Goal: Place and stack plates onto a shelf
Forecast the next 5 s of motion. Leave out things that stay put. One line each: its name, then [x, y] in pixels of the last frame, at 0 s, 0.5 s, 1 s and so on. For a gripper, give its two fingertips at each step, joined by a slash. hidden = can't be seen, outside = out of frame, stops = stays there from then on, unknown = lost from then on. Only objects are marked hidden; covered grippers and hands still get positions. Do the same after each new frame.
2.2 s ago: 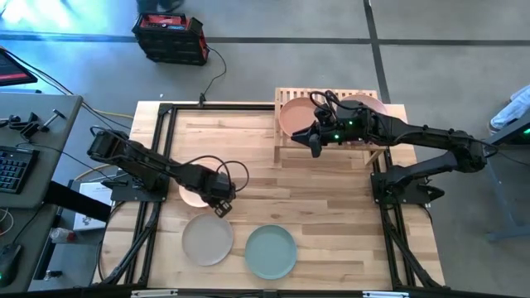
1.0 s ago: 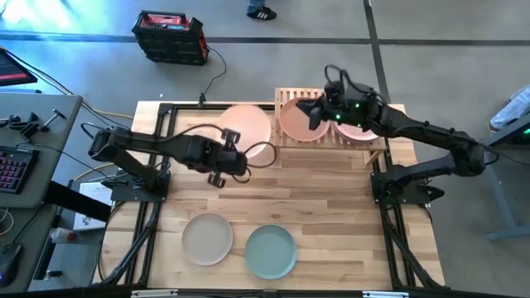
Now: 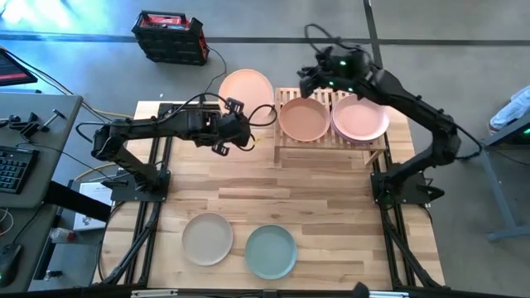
pale peach plate: [246, 96] [252, 101] [252, 101] [252, 101] [253, 99] [256, 98] [257, 99] [259, 100] [264, 102] [275, 103] [293, 101]
robot's right gripper: [298, 72]/[302, 70] [282, 90]/[285, 88] [279, 93]/[282, 90] [282, 85]/[286, 83] [279, 91]/[282, 89] [280, 92]/[282, 90] [282, 91]/[282, 91] [283, 90]/[283, 90] [284, 90]/[284, 90] [293, 86]/[293, 86] [312, 83]/[312, 83]

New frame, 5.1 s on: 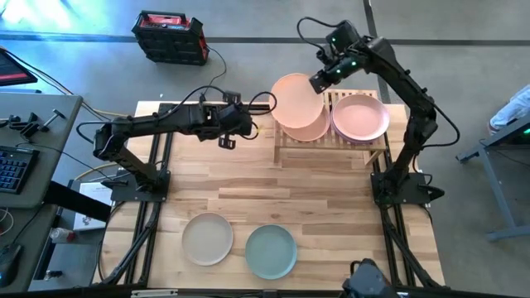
pale peach plate: [296, 100] [303, 103] [302, 111] [304, 117] stops
robot's left gripper: [239, 113]/[238, 118] [235, 109]/[235, 114] [235, 110]/[235, 114] [235, 110]/[235, 114] [236, 110]/[235, 115] [236, 110]/[235, 115] [222, 136]/[223, 141] [204, 158]/[206, 162] [191, 172]/[192, 176] [190, 176]/[192, 181] [190, 179]/[191, 183]
robot's right gripper: [314, 84]/[314, 84] [324, 85]/[324, 85] [317, 94]/[317, 94] [321, 101]/[321, 101] [319, 101]/[319, 101] [317, 98]/[320, 96] [310, 108]/[312, 106] [301, 155]/[303, 151] [293, 183]/[297, 178] [284, 217]/[287, 211] [282, 229]/[285, 223]

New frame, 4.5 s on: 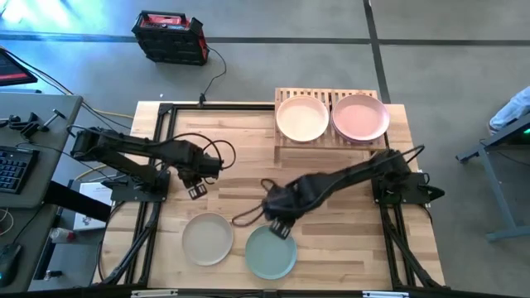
teal plate: [271, 252] [271, 252] [271, 252] [271, 252] [272, 251] [277, 238] [285, 193] [293, 148] [300, 112] stops
robot's left gripper: [190, 176]/[192, 181] [190, 179]/[191, 183] [190, 179]/[191, 183] [190, 179]/[191, 183] [191, 179]/[193, 184] [192, 179]/[193, 184] [195, 180]/[197, 184] [199, 180]/[200, 184] [204, 174]/[206, 178] [204, 168]/[206, 172] [204, 165]/[206, 169]
robot's right gripper: [284, 217]/[287, 211] [282, 229]/[285, 223] [277, 228]/[280, 223] [282, 231]/[285, 226] [284, 233]/[285, 232] [290, 221]/[290, 221] [293, 194]/[293, 194] [304, 138]/[304, 138] [323, 101]/[323, 101] stops

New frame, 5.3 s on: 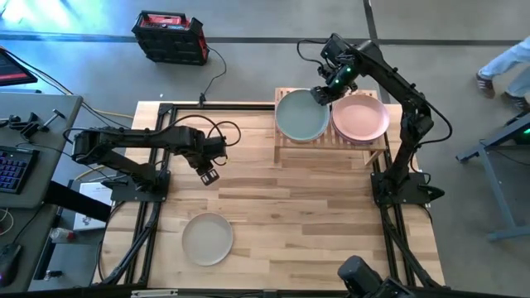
grey plate: [207, 239] [207, 239] [207, 239] [207, 239] [207, 239] [207, 239] [207, 239] [207, 239] [207, 239] [214, 235] [222, 230]
robot's left gripper: [204, 165]/[206, 169] [204, 169]/[206, 173] [202, 185]/[204, 189] [197, 201]/[199, 205] [198, 212]/[199, 216] [198, 214]/[200, 218] [201, 214]/[202, 218] [202, 212]/[203, 216] [203, 211]/[204, 215] [205, 214]/[205, 215] [212, 207]/[212, 208]
robot's right gripper: [322, 105]/[322, 104] [319, 103]/[323, 102] [307, 98]/[311, 97] [296, 116]/[300, 114] [292, 128]/[297, 125] stops

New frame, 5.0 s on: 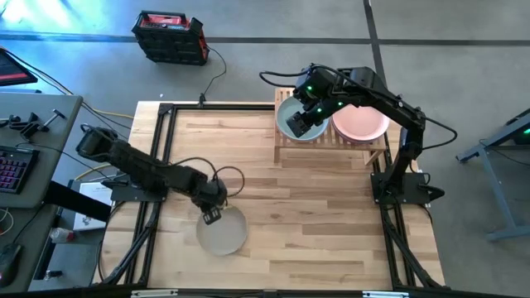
grey plate: [222, 230] [241, 182] [252, 141] [254, 128] [255, 124] [256, 125] [257, 126] [258, 126] [260, 126] [270, 120] [282, 112]
robot's left gripper: [212, 207]/[212, 208] [227, 167]/[227, 167] [234, 123]/[234, 123] [234, 111]/[234, 111] [234, 111]/[234, 111] [234, 111]/[234, 111] [235, 113]/[236, 113] [236, 114]/[237, 115] [238, 112]/[240, 113] [239, 108]/[242, 111] [239, 103]/[242, 105]
robot's right gripper: [292, 129]/[297, 126] [293, 125]/[297, 121] [295, 111]/[300, 107] [283, 105]/[287, 100] [277, 113]/[281, 109] [278, 114]/[278, 113] [279, 113]/[279, 113] [281, 113]/[281, 113] [282, 114]/[282, 114] [285, 113]/[285, 113] [291, 104]/[291, 104]

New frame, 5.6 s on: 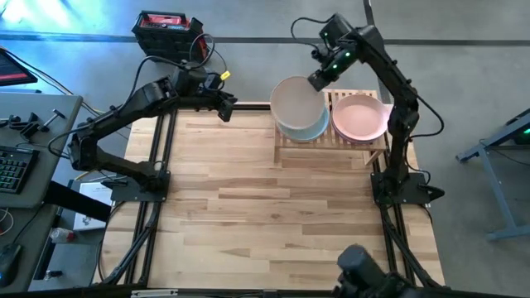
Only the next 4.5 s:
grey plate: [297, 103] [299, 109] [299, 109] [300, 108] [303, 109] [305, 114] [304, 114] [302, 118] stops
robot's right gripper: [313, 87]/[313, 87] [314, 93]/[314, 93] [315, 93]/[315, 93] [318, 91]/[318, 91] [322, 94]/[322, 94] [323, 99]/[323, 99] [321, 97]/[321, 97] [321, 103]/[321, 103] stops

